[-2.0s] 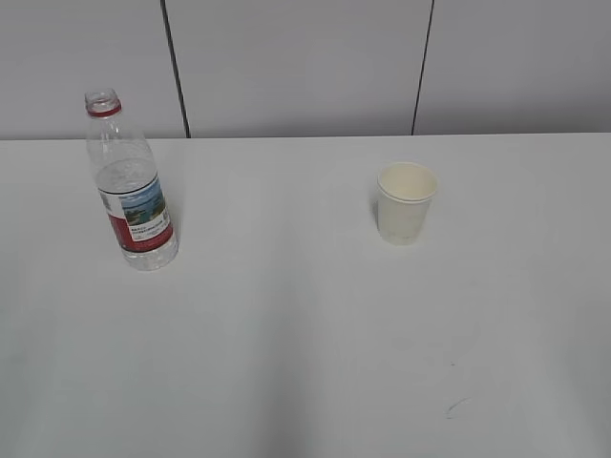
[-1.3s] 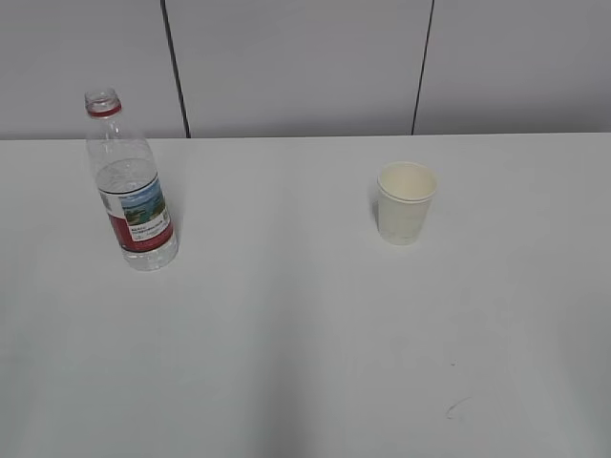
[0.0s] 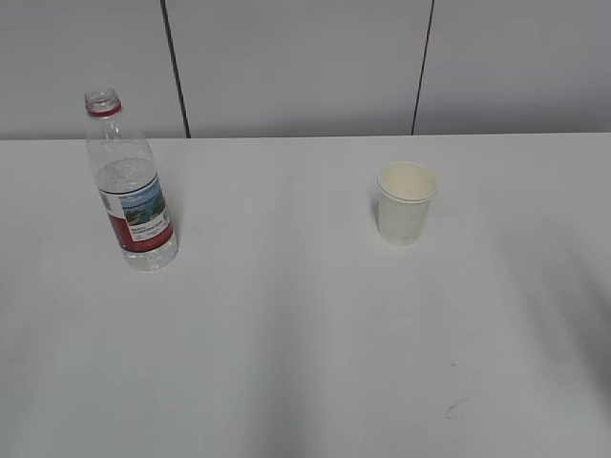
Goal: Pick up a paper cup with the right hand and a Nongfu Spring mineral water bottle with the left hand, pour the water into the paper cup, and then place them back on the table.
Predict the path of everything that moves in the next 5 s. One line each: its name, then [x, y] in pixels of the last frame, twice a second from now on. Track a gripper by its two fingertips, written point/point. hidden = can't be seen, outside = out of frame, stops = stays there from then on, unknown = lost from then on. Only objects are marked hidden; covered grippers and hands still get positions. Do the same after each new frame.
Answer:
white paper cup: [406, 203] [406, 203] [406, 203] [406, 203] [406, 203] [406, 203] [406, 203] [402, 202] [392, 200] stops
robot's right gripper: outside [584, 189]/outside [505, 207]/[561, 187] [470, 232]/[522, 209] [443, 225]/[490, 204] [423, 230]/[464, 209] [412, 227]/[451, 207] [402, 220]/[439, 200] [378, 212]/[415, 193] [375, 210]/[411, 193] [367, 202]/[402, 186]

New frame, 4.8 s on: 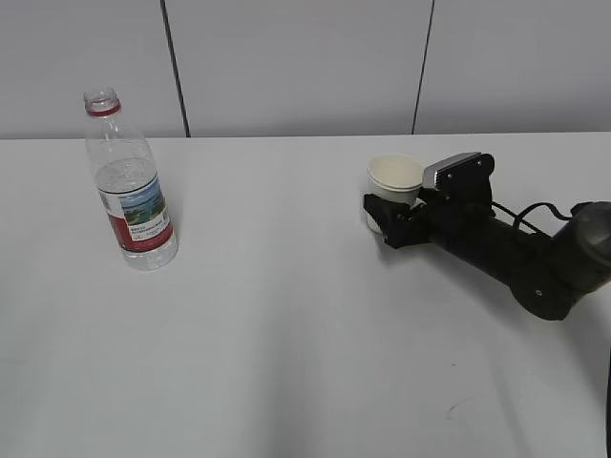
white paper cup: [393, 195] [387, 196] [383, 196] [374, 191] [342, 174] [325, 174] [324, 177] [325, 180] [326, 181] [325, 184] [324, 186]
robot's left gripper: outside outside outside outside outside outside outside outside/[30, 192] [46, 211]/[102, 215] [95, 219]/[154, 221] [113, 218]/[169, 217]
robot's right gripper: [373, 202]/[410, 186] [365, 203]/[396, 188] [363, 203]/[391, 188] [355, 202]/[381, 186] [327, 178]/[352, 158] [302, 183]/[328, 161] [304, 187]/[329, 165] [305, 189]/[330, 167] [306, 191]/[331, 169] [306, 192]/[331, 170] [306, 197]/[331, 174]

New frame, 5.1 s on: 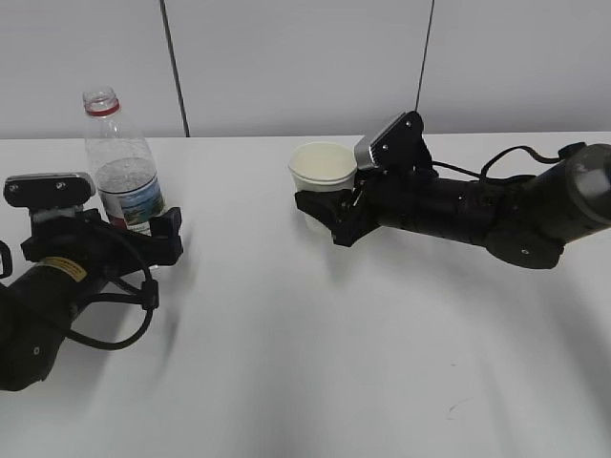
clear water bottle with red label: [133, 188] [133, 188] [133, 188] [133, 182] [134, 178] [140, 172] [152, 138] [157, 131] [162, 124] [168, 117] [172, 115]
white paper cup: [324, 187] [324, 187] [324, 188] [324, 190] [324, 192] [315, 202] [291, 218] [277, 209] [263, 200] [250, 192] [250, 196]
robot's left gripper: [115, 217]/[170, 217] [122, 204]/[173, 204] [134, 211]/[180, 212] [138, 201]/[179, 202] [147, 201]/[179, 202] [152, 197]/[181, 202] [168, 147]/[194, 159] [197, 115]/[220, 137] [168, 109]/[191, 133] [169, 103]/[190, 131] [168, 93]/[188, 123]
robot's right gripper: [306, 198]/[330, 175] [306, 199]/[330, 176] [306, 199]/[330, 176] [307, 200]/[331, 178] [306, 202]/[330, 179] [301, 212]/[323, 188] [265, 238]/[285, 209] [233, 247]/[254, 215] [233, 221]/[257, 192] [234, 204]/[259, 176] [233, 207]/[258, 179]

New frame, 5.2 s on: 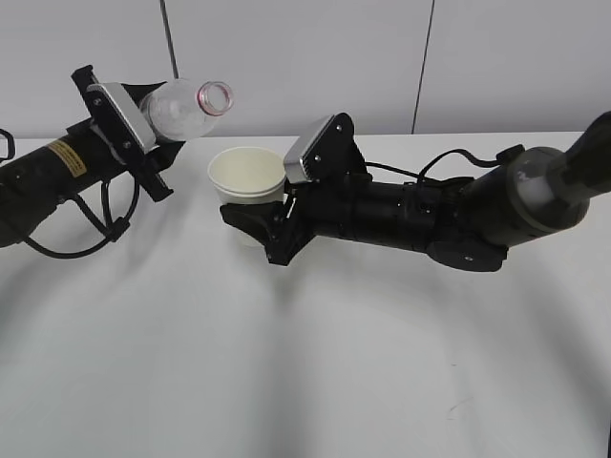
clear water bottle with red label: [174, 114] [177, 117] [179, 120] [180, 123] [181, 125] [183, 126] [184, 129] [185, 132] stops
white paper cup: [250, 197] [252, 198] [250, 200] [247, 201] [250, 210] [253, 216] [256, 215] [257, 217] stops
robot's right gripper: [234, 207]/[258, 179] [236, 210]/[260, 182] [234, 214]/[258, 185] [231, 212]/[255, 183] [235, 217]/[259, 188] [239, 224]/[263, 196] [241, 225]/[265, 197] [244, 227]/[268, 200] stops

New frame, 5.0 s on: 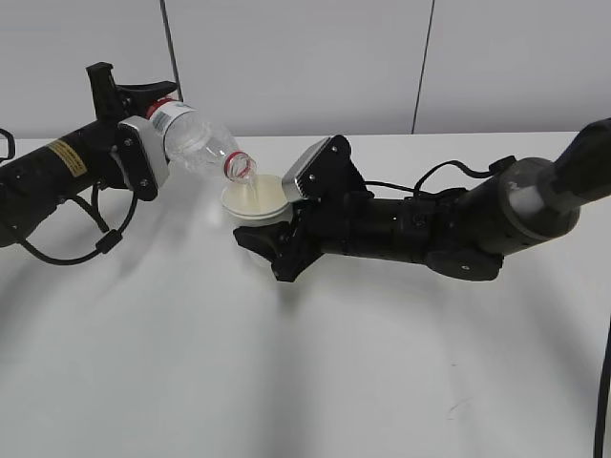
clear water bottle with red label: [186, 135] [186, 135] [186, 135] [185, 135] [185, 135] [185, 135] [187, 134] [189, 130] [186, 121] [159, 88] [154, 91]
white paper cup: [260, 220] [258, 225] [259, 227] [260, 228] [260, 229] [261, 230] [261, 231] [261, 228] [262, 221] [281, 197] [348, 165]
robot's left gripper: [174, 92]/[184, 123] [174, 92]/[184, 123] [174, 92]/[183, 123] [172, 90]/[181, 121] [172, 90]/[181, 120] [172, 89]/[181, 120] [172, 88]/[181, 119] [175, 84]/[185, 115] [174, 84]/[186, 115] [159, 84]/[185, 107] [170, 118]/[193, 129]
robot's right gripper: [246, 231]/[269, 203] [245, 236]/[267, 208] [247, 238]/[269, 210] [247, 239]/[269, 210] [247, 240]/[270, 211] [247, 241]/[270, 212] [248, 242]/[271, 213] [248, 242]/[270, 213] [248, 233]/[272, 206] [262, 202]/[290, 181] [335, 168]/[365, 152]

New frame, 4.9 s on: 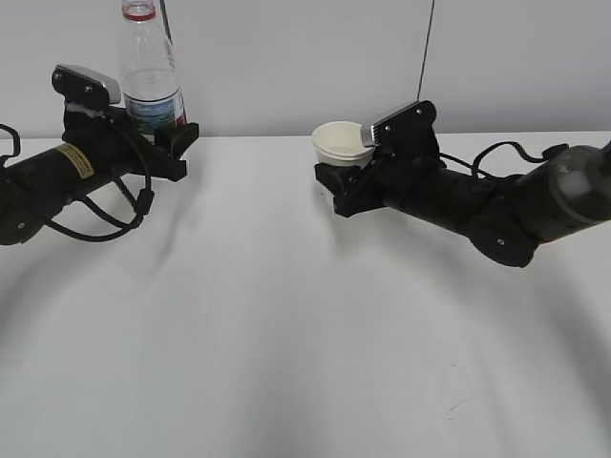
clear water bottle with red label: [153, 90] [161, 100] [166, 107] [168, 109] [168, 109] [168, 109] [168, 110] [169, 111] [170, 120] [172, 134] [173, 147]
white paper cup: [344, 164] [371, 172] [381, 179] stops
robot's left gripper: [167, 115]/[191, 126] [182, 129]/[203, 138] [187, 134]/[208, 143] [187, 135]/[208, 144] [187, 135]/[208, 144] [187, 135]/[208, 145] [187, 136]/[208, 145] [187, 136]/[208, 145] [189, 151]/[210, 159] [192, 165]/[213, 174] [188, 160]/[216, 173]
robot's right gripper: [324, 171]/[353, 155] [362, 172]/[392, 159] [361, 185]/[390, 173] [358, 186]/[393, 172] [359, 198]/[394, 184] [365, 192]/[401, 177] [371, 207]/[406, 192] [378, 215]/[415, 199] [420, 188]/[465, 173] [437, 217]/[483, 201] [433, 219]/[479, 203]

